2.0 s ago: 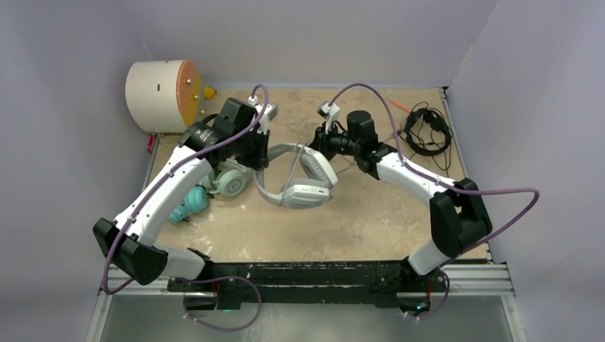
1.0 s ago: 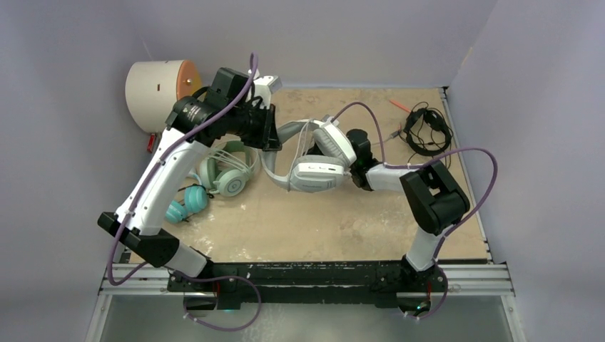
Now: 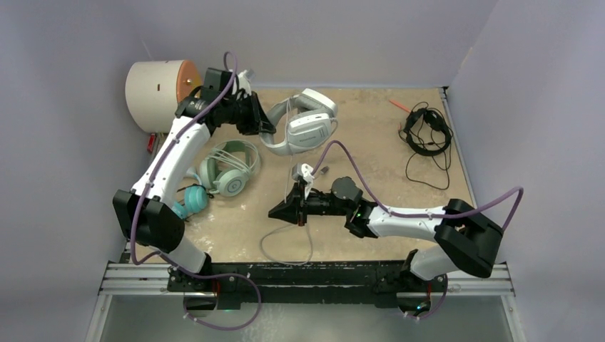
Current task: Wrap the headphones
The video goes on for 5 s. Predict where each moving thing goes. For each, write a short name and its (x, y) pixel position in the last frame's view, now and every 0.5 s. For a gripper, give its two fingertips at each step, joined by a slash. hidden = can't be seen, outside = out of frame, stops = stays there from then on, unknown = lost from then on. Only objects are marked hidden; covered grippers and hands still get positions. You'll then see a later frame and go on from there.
white-grey headphones with cable: (300, 123) (289, 134) (277, 149) (274, 166) (275, 176) (281, 178) (288, 151) (289, 142) (288, 140) (285, 134) (279, 123)
robot's left gripper: (274, 130)/(276, 129) (256, 139)/(258, 138) (238, 151)/(240, 151) (241, 158)/(243, 159) (244, 165)/(246, 165) (250, 168)/(252, 168) (255, 147)/(257, 147) (253, 143)/(255, 143) (253, 139)/(256, 138) (254, 136)/(256, 136) (255, 132)/(257, 131)
robot's right gripper: (268, 215)/(268, 215) (260, 206)/(260, 206) (261, 195)/(261, 195) (277, 181)/(277, 181) (288, 158)/(289, 156) (301, 173)/(304, 168) (323, 173)/(331, 166) (329, 180)/(343, 171) (294, 198)/(308, 187) (264, 187)/(276, 177) (270, 188)/(270, 188)

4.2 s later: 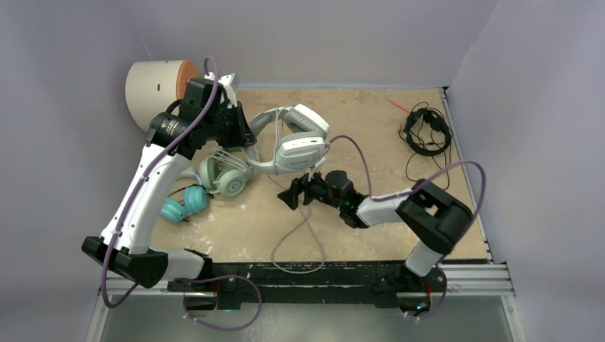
white-grey headphones with cable: (288, 140) (282, 129) (276, 117) (271, 106) (255, 135) (266, 151) (284, 173) (294, 186) (307, 193) (310, 180) (310, 164)
robot's left gripper: (254, 140)/(256, 139) (255, 134)/(257, 134) (253, 120)/(255, 119) (238, 120)/(239, 119) (217, 145)/(219, 144) (235, 151)/(237, 151) (251, 159)/(254, 159) (264, 165)/(266, 166) (282, 182)/(284, 183) (281, 164)/(283, 165) (283, 152)/(285, 153)
robot's right gripper: (278, 194)/(293, 182) (261, 187)/(271, 179) (271, 198)/(271, 198) (264, 222)/(264, 222) (265, 216)/(265, 216) (286, 189)/(286, 189) (311, 159)/(314, 156) (319, 149)/(320, 148) (334, 150)/(335, 149) (347, 160)/(351, 159) (332, 162)/(344, 153)

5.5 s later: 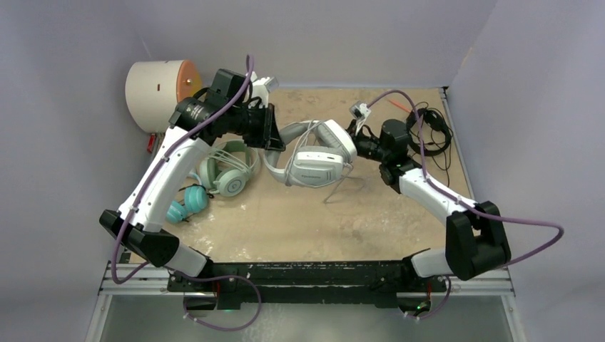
white-grey headphones with cable: (312, 155) (313, 140) (314, 131) (313, 127) (308, 120) (296, 120) (276, 137) (274, 158) (285, 185) (296, 195) (301, 172)
robot's left gripper: (284, 147)/(286, 147) (289, 138)/(291, 137) (292, 138)/(293, 137) (291, 135)/(292, 135) (287, 130)/(288, 129) (258, 123)/(260, 122) (234, 136)/(236, 135) (236, 151)/(238, 151) (255, 170)/(257, 171) (271, 184)/(273, 185) (271, 161)/(273, 161)
robot's right gripper: (316, 153)/(322, 146) (292, 190)/(293, 189) (288, 191)/(288, 191) (306, 166)/(306, 166) (290, 191)/(290, 191) (280, 210)/(280, 210) (276, 200)/(276, 200) (283, 171)/(284, 171) (304, 156)/(306, 154) (325, 146)/(327, 144) (346, 174)/(349, 173)

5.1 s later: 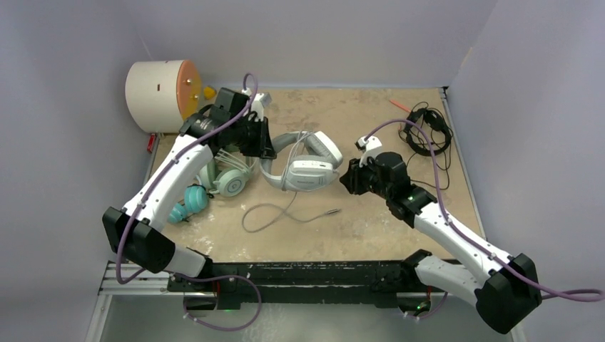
white-grey headphones with cable: (302, 162) (306, 144) (309, 134) (312, 122) (308, 118) (292, 124) (281, 146) (279, 164) (282, 173) (285, 183) (290, 195)
robot's left gripper: (275, 156)/(277, 156) (278, 140)/(280, 140) (281, 134)/(282, 134) (286, 128)/(288, 128) (288, 122)/(290, 121) (265, 126)/(266, 125) (233, 140)/(235, 140) (249, 159)/(251, 159) (254, 165)/(256, 165) (254, 168)/(256, 169) (260, 177)/(262, 178)
robot's right gripper: (340, 178)/(345, 176) (312, 185)/(327, 176) (310, 164)/(325, 157) (300, 148)/(304, 145) (272, 187)/(273, 186) (257, 217)/(257, 217) (259, 206)/(259, 206) (289, 179)/(289, 179) (297, 165)/(298, 164) (312, 159)/(314, 157) (321, 150)/(323, 148)

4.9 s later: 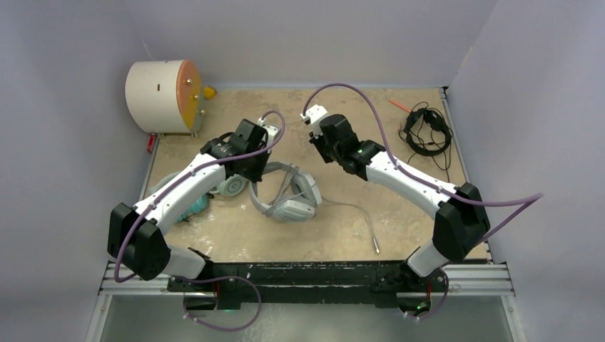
white-grey headphones with cable: (288, 195) (299, 197) (298, 188) (297, 183) (298, 184) (297, 185) (297, 185) (295, 183) (293, 179) (295, 157) (285, 143)
robot's left gripper: (259, 176)/(261, 177) (275, 183)/(276, 183) (277, 177)/(278, 177) (278, 174)/(279, 174) (279, 174)/(280, 174) (280, 174)/(281, 174) (281, 177)/(282, 178) (272, 173)/(273, 173) (267, 171)/(269, 171) (266, 160)/(268, 160) (259, 162)/(260, 160)
robot's right gripper: (322, 148)/(324, 146) (336, 155)/(339, 154) (343, 184)/(350, 181) (327, 195)/(337, 185) (335, 189)/(347, 180) (327, 199)/(333, 193) (322, 173)/(322, 173) (330, 183)/(330, 183) (345, 176)/(345, 176) (315, 191)/(315, 191) (287, 220)/(287, 220)

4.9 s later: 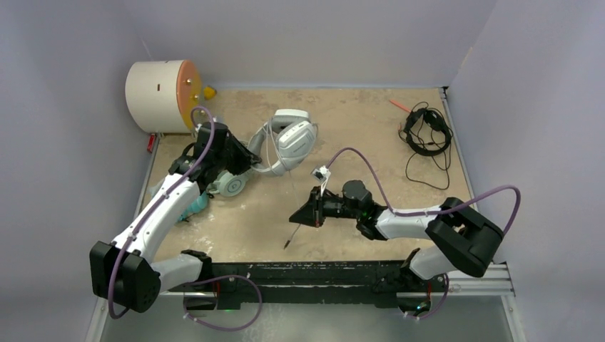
white-grey headphones with cable: (285, 142) (281, 151) (298, 173) (305, 187) (309, 194) (313, 195) stops
robot's left gripper: (258, 160)/(260, 158) (252, 168)/(253, 166) (265, 182)/(267, 181) (272, 186)/(274, 186) (275, 193)/(277, 192) (279, 193)/(282, 193) (284, 190)/(286, 190) (285, 190)/(287, 190) (286, 190)/(288, 190) (285, 191)/(288, 191) (281, 188)/(283, 188)
robot's right gripper: (289, 218)/(289, 218) (277, 214)/(277, 214) (282, 202)/(283, 202) (289, 180)/(292, 180) (297, 168)/(299, 168) (300, 167)/(304, 166) (292, 177)/(295, 176) (294, 185)/(297, 184) (290, 184)/(292, 183) (288, 187)/(288, 187) (299, 184)/(299, 184)

